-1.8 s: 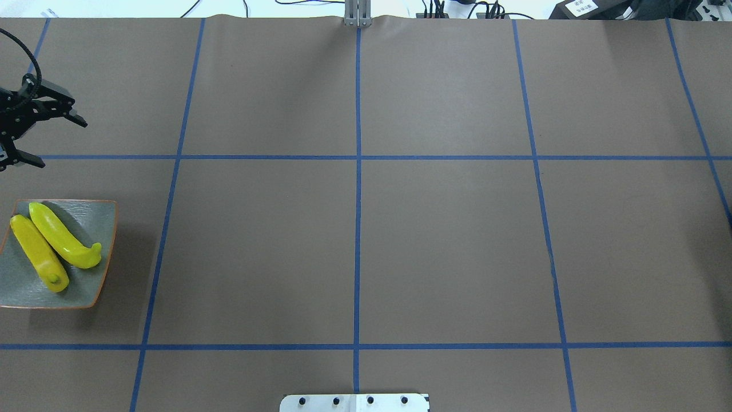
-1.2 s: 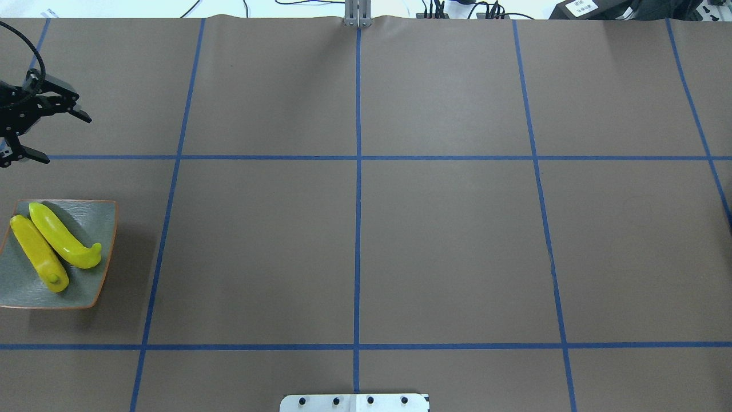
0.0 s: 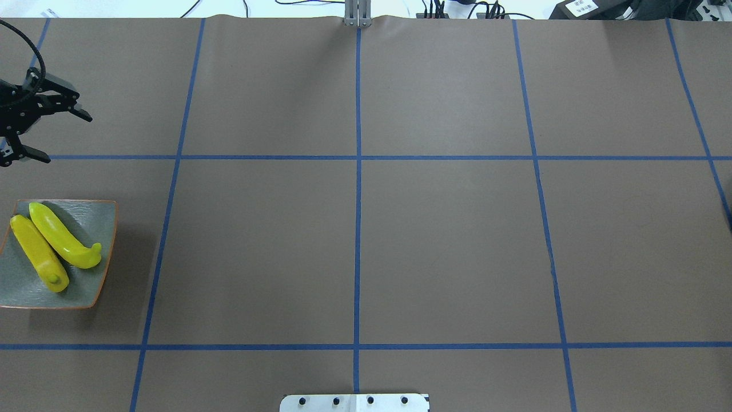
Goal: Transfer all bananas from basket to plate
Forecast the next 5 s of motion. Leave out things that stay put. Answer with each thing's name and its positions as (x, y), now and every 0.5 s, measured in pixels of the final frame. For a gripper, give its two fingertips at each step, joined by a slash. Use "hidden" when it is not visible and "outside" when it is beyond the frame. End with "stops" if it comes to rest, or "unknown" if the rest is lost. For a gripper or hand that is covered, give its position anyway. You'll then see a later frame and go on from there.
curved yellow banana: hidden hidden hidden hidden hidden hidden hidden hidden hidden (521, 130) (441, 138)
robot's left gripper: (49, 157)/(88, 120) (49, 157)/(88, 119) (49, 157)/(88, 120) (48, 157)/(87, 120) (48, 157)/(87, 120) (50, 156)/(88, 118) (52, 155)/(90, 116) (64, 146)/(101, 106) (111, 118)/(144, 74) (166, 106)/(196, 59) (225, 116)/(253, 66)
robot's right gripper: outside outside outside outside outside outside outside outside (684, 131)/(696, 135) (512, 129)/(527, 137) (436, 139)/(455, 147)

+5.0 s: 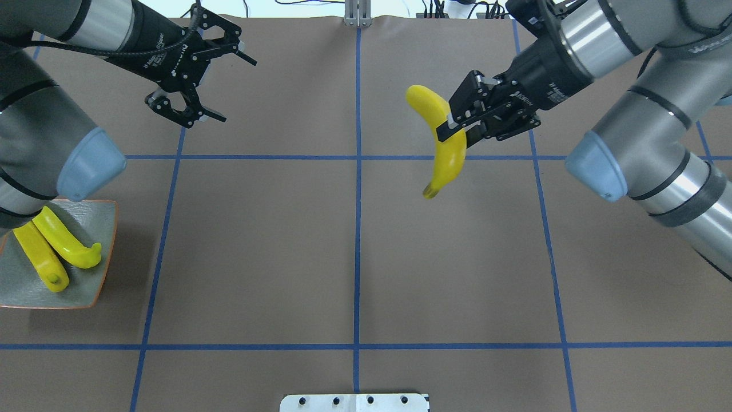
curved yellow banana: (445, 137) (384, 154) (352, 162) (348, 163) (344, 165) (339, 167) (329, 166) (260, 172) (186, 179) (137, 197) (97, 220)
robot's left gripper: (222, 115)/(250, 65) (267, 130)/(297, 80) (293, 143)/(325, 94) (309, 147)/(341, 99) (321, 140)/(342, 109) (325, 136)/(340, 114) (311, 138)/(325, 116) (230, 121)/(241, 99) (156, 149)/(168, 130) (88, 184)/(106, 168) (59, 203)/(79, 189)
robot's right gripper: (441, 138)/(459, 146) (375, 157)/(395, 163) (344, 168)/(365, 173) (334, 173)/(355, 178) (334, 174)/(355, 179) (334, 174)/(355, 179) (353, 157)/(396, 171) (450, 126)/(488, 144) (522, 110)/(558, 128) (546, 112)/(583, 128) (549, 112)/(586, 128)

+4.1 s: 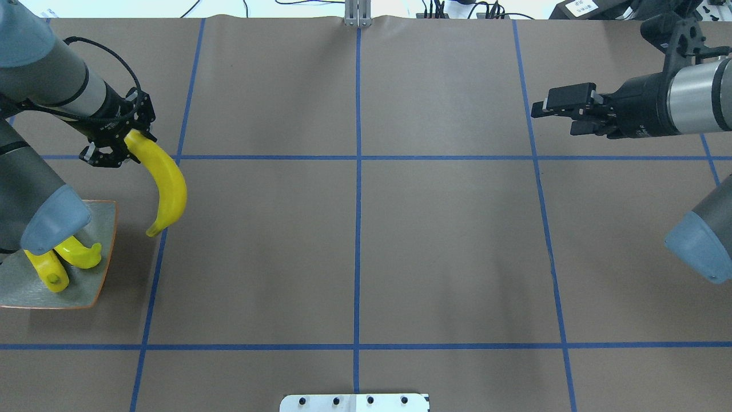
curved yellow banana: (166, 181) (126, 203) (86, 226) (46, 249) (43, 250) (48, 265) stops
robot's left gripper: (137, 159)/(151, 140) (75, 192)/(94, 177) (51, 208)/(71, 194) (24, 220)/(45, 205) (20, 220)/(42, 206) (12, 225)/(50, 201) (26, 217)/(72, 189) (53, 186)/(101, 157) (41, 168)/(93, 139) (40, 164)/(92, 136) (39, 157)/(92, 129)
robot's right gripper: (534, 112)/(570, 128) (548, 112)/(585, 128) (550, 113)/(587, 128) (551, 112)/(588, 128) (555, 115)/(591, 131) (555, 116)/(592, 132) (572, 113)/(609, 130) (674, 122)/(716, 133) outside outside outside

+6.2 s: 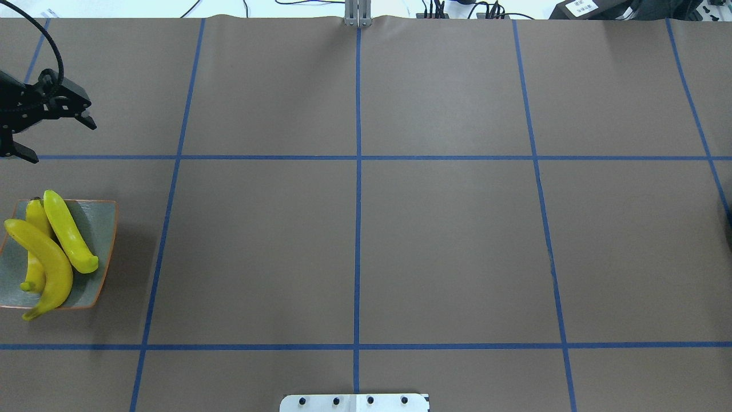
large yellow banana: hidden hidden hidden hidden hidden (538, 151) (495, 158) (454, 163) (441, 157) (435, 153) (435, 152)
robot's left gripper: (37, 156)/(91, 126) (45, 155)/(97, 122) (58, 147)/(109, 112) (100, 127)/(144, 88) (167, 110)/(206, 65) (258, 110)/(299, 67) (337, 118)/(379, 76) (366, 127)/(407, 84) (385, 134)/(423, 88) (396, 132)/(429, 89) (404, 129)/(429, 95)
robot's right gripper: outside outside outside outside (645, 121)/(657, 126) (509, 130)/(525, 134) (448, 144)/(467, 146) (427, 141)/(447, 145) (416, 133)/(436, 138) (412, 128)/(431, 135) (409, 124)/(429, 132)

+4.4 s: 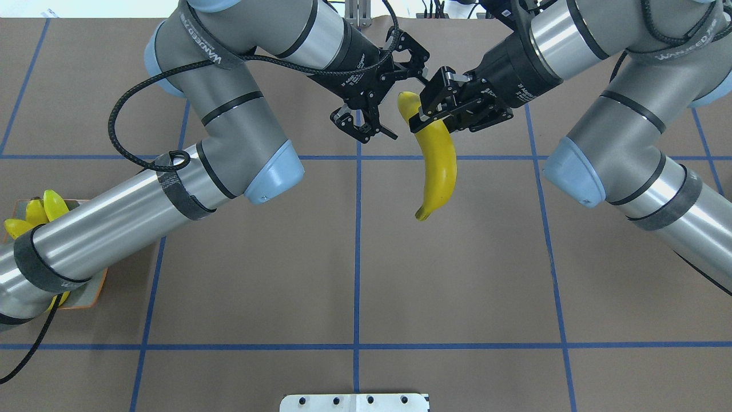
large yellow banana: (436, 153) (435, 152) (436, 151) (438, 152) (358, 149) (275, 145) (198, 157) (126, 185) (68, 204) (45, 240) (53, 240)
robot's left gripper: (395, 133)/(428, 88) (402, 130)/(429, 94) (411, 124)/(427, 102) (412, 123)/(427, 101) (391, 117)/(406, 95) (285, 119)/(298, 97) (183, 138)/(194, 118) (108, 167)/(122, 150) (43, 179)/(63, 165) (28, 209)/(52, 199) (39, 210)/(63, 200)
robot's right gripper: (412, 128)/(432, 135) (410, 125)/(429, 132) (408, 121)/(428, 129) (402, 104)/(441, 124) (443, 109)/(476, 130) (507, 96)/(536, 120) (529, 95)/(557, 120) (570, 92)/(596, 115) (622, 96)/(648, 113) (645, 94)/(671, 110) (646, 97)/(672, 113)

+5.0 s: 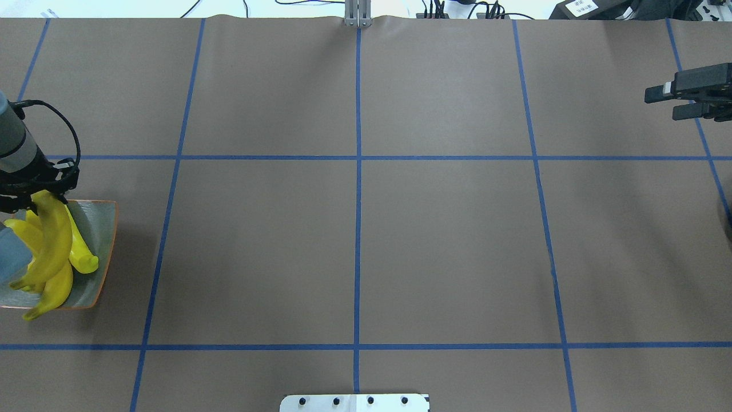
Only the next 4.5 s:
large yellow banana: (53, 240) (59, 235) (71, 223) (81, 217) stops
robot's left gripper: (38, 210)/(62, 201) (45, 207)/(68, 198) (50, 204)/(74, 195) (35, 202)/(86, 185) (25, 184)/(80, 165) outside/(21, 131) outside outside outside outside
robot's right gripper: (646, 97)/(672, 113) (646, 97)/(672, 113) (646, 97)/(672, 113) (647, 96)/(673, 112) (667, 92)/(693, 109) (724, 117)/outside outside outside outside outside

